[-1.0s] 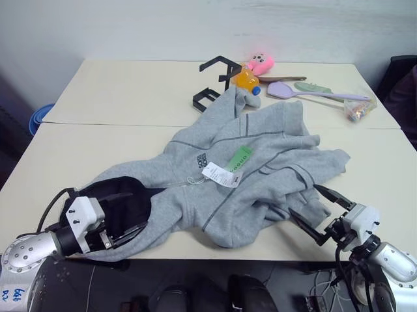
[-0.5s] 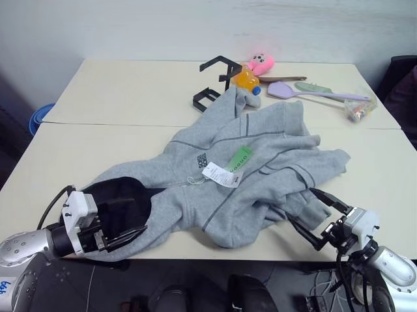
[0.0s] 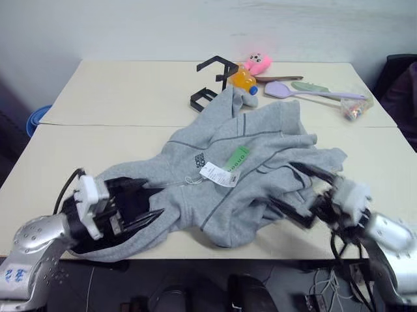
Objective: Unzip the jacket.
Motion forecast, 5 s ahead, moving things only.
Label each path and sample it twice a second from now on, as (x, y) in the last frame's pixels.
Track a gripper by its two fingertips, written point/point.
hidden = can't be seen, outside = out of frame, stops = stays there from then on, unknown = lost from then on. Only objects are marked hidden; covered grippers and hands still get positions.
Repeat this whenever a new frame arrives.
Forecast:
grey hooded jacket: (218, 178) (218, 178) (218, 178) (218, 178) (218, 178) (215, 179) (211, 180) (210, 182) (211, 182) (212, 180) (215, 179)
white and green paper tags: (229, 168) (229, 168) (228, 164) (228, 161) (231, 151) (265, 137) (337, 128) (384, 130) hidden hidden (367, 136)
left gripper: (149, 181)/(165, 210) (186, 171)/(201, 195) (188, 178)/(203, 201) (188, 178)/(202, 201) (186, 178)/(201, 200) (184, 179)/(199, 201) (177, 184)/(191, 206) (168, 190)/(180, 213) (163, 193)/(175, 215) (158, 195)/(172, 216) (155, 199)/(171, 223)
right gripper: (289, 163)/(267, 197) (212, 162)/(207, 192) (221, 149)/(214, 175) (225, 149)/(216, 174) (219, 153)/(218, 162) (260, 137)/(260, 140) (329, 127)/(329, 130) (369, 127)/(369, 130) outside outside (372, 138)/(354, 148)

